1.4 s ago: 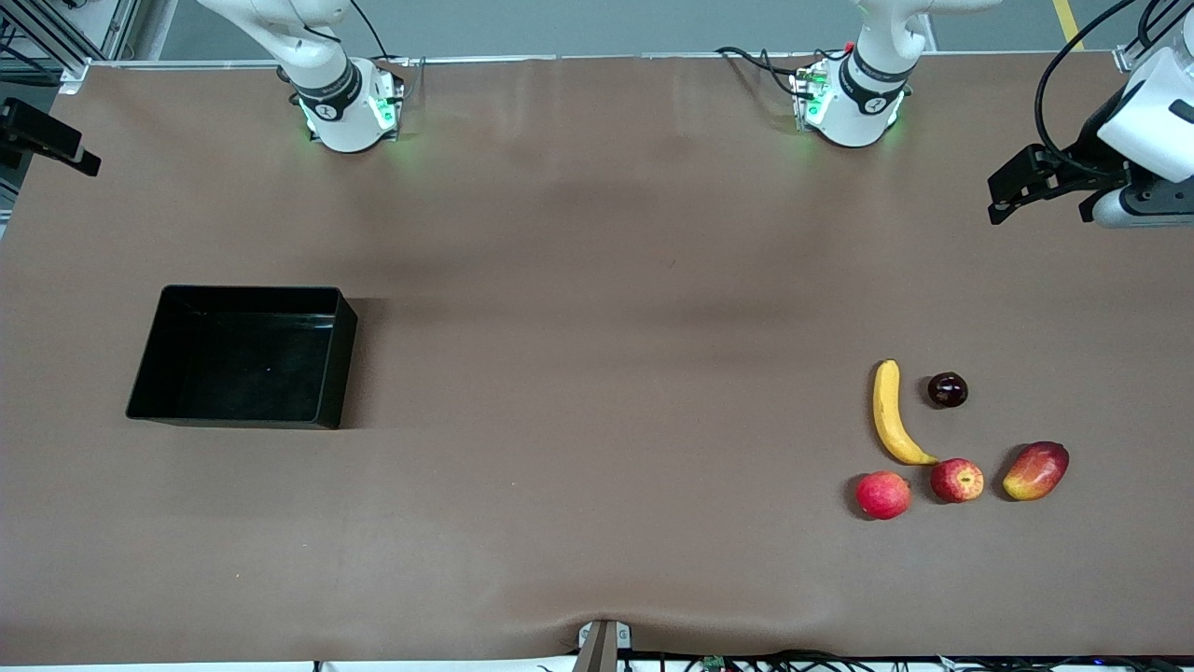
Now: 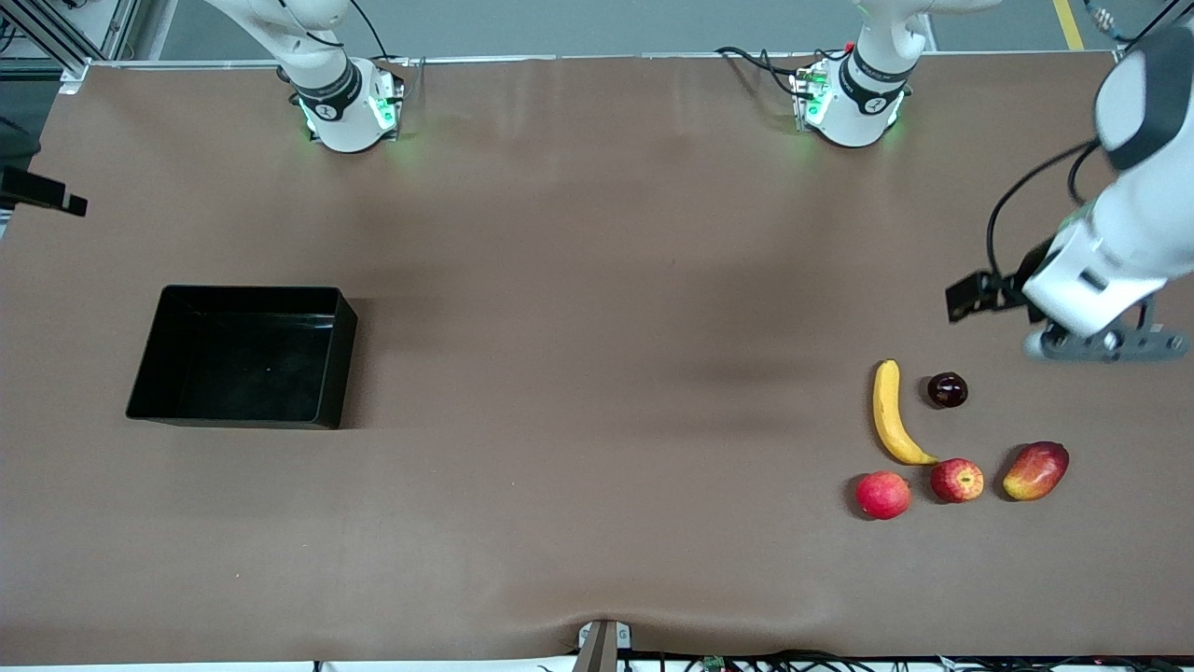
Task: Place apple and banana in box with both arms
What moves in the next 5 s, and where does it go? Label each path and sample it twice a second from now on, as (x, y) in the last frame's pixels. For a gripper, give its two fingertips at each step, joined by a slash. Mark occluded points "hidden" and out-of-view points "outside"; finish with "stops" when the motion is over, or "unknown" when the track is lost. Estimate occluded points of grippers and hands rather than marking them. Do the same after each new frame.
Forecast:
black box: (243, 357) (243, 357) (243, 357) (247, 352) (256, 343) (292, 341) (388, 358) (497, 374) (558, 371) (618, 368) (625, 368)
robot's left gripper: (952, 319)/(1025, 320) (945, 397)/(1013, 408) (956, 438)/(1019, 457) (962, 472)/(1023, 488) (940, 474)/(997, 485) (934, 481)/(990, 493) (928, 484)/(983, 501) (931, 485)/(982, 501) (938, 485)/(980, 498) (943, 486)/(980, 497) (956, 487)/(995, 499)
robot's right gripper: (18, 201)/(83, 208) (48, 299)/(103, 300) (93, 333)/(142, 328) (135, 335)/(162, 333) (159, 327)/(162, 327) (175, 323)/(178, 323) (284, 330)/(286, 330) (440, 332)/(443, 332) (519, 331)/(522, 331) (516, 342)/(541, 345) (388, 347)/(443, 358)

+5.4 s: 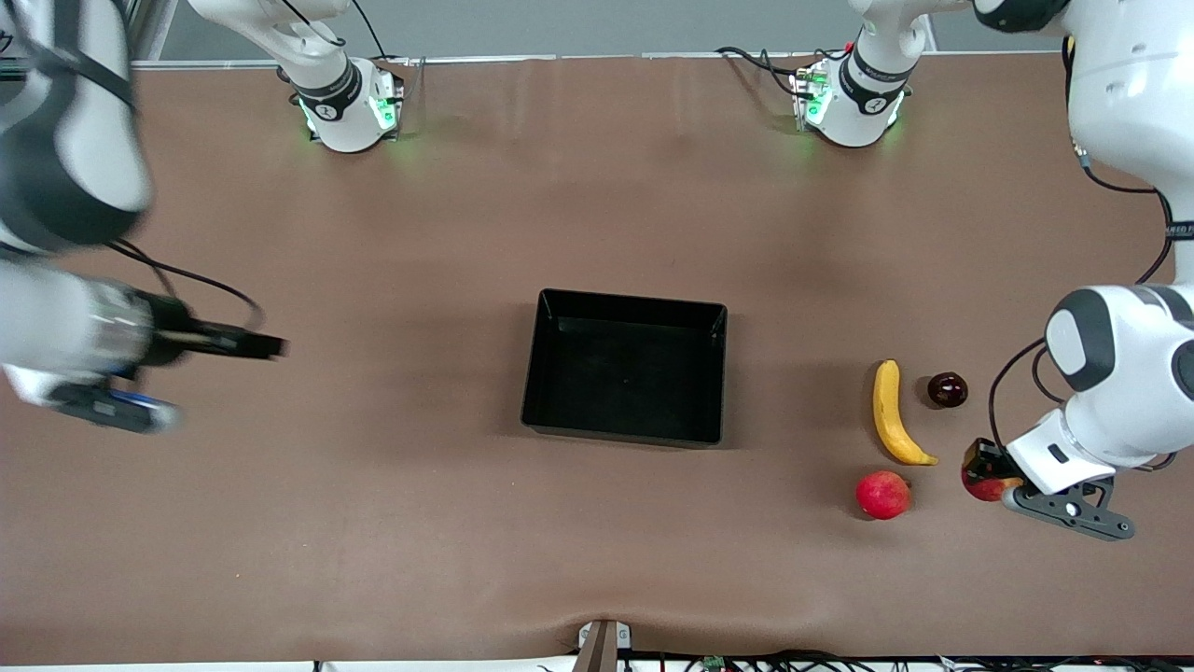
red-yellow apple: (991, 474) (919, 455) (793, 421) (712, 392) (679, 370) hidden hidden hidden (666, 349) stops
robot's left gripper: (970, 481)/(1012, 494) (899, 462)/(941, 474) (767, 428)/(807, 433) (685, 398)/(724, 402) (651, 372)/(686, 374) (652, 360)/(686, 362) (648, 359)/(688, 361) (641, 371)/(693, 373) (723, 391)/(783, 390) (814, 405)/(873, 409) (842, 425)/(895, 429)
robot's right gripper: (225, 334)/(284, 347) (82, 215)/(150, 233) (30, 173)/(104, 190) (53, 171)/(129, 182) (48, 186)/(125, 196) stops

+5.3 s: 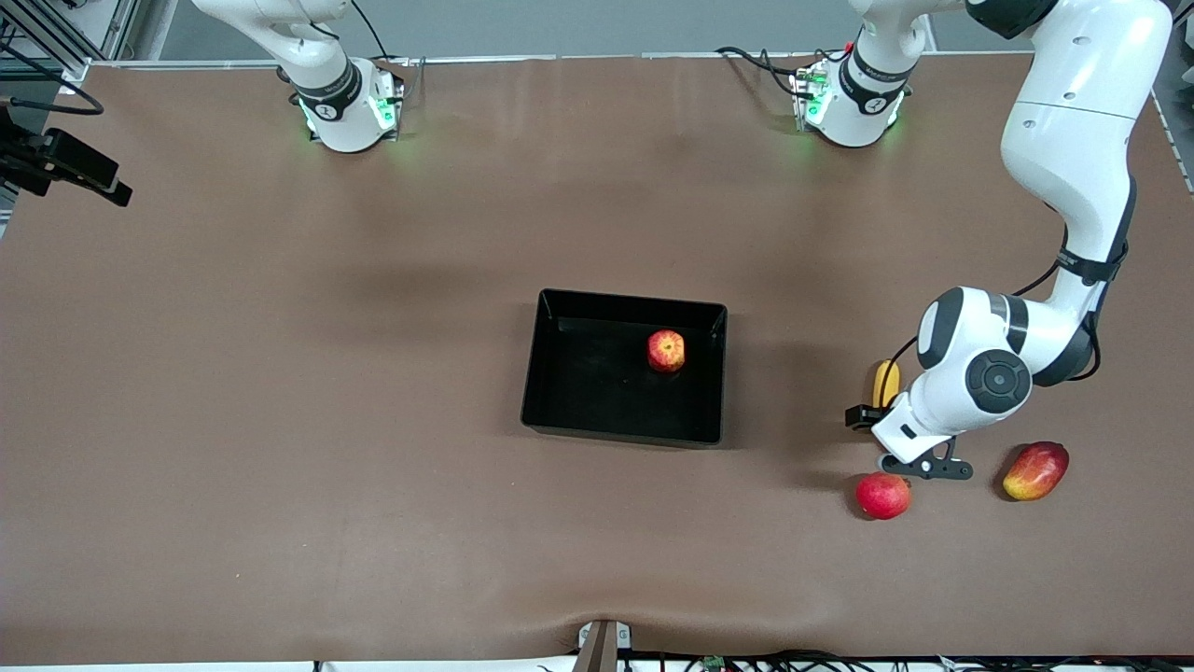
yellow banana: (895, 414) (896, 414) (898, 414) (913, 405) (814, 407) (708, 393) (617, 379) (605, 372) stops
robot's left gripper: (855, 425)/(907, 429) (865, 418)/(904, 420) (876, 417)/(894, 417) (889, 408)/(909, 408) (781, 392)/(803, 396) (655, 364)/(675, 371) (600, 368)/(619, 374) (584, 357)/(602, 362) (585, 360)/(602, 365) (576, 367)/(620, 378) (677, 392)/(744, 396)

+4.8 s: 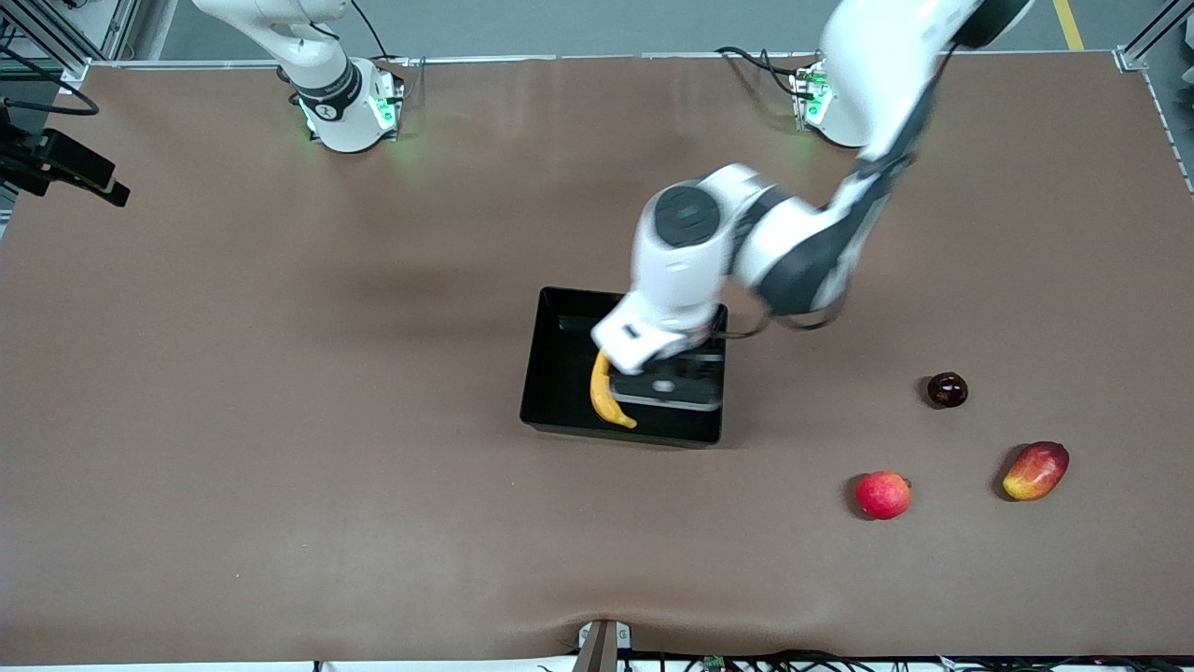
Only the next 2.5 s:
robot's left gripper: (625, 384)/(685, 392) (775, 390)/(849, 384) (889, 337)/(971, 331) (954, 286)/(1042, 284) (1003, 232)/(1089, 231) (994, 218)/(1080, 217)

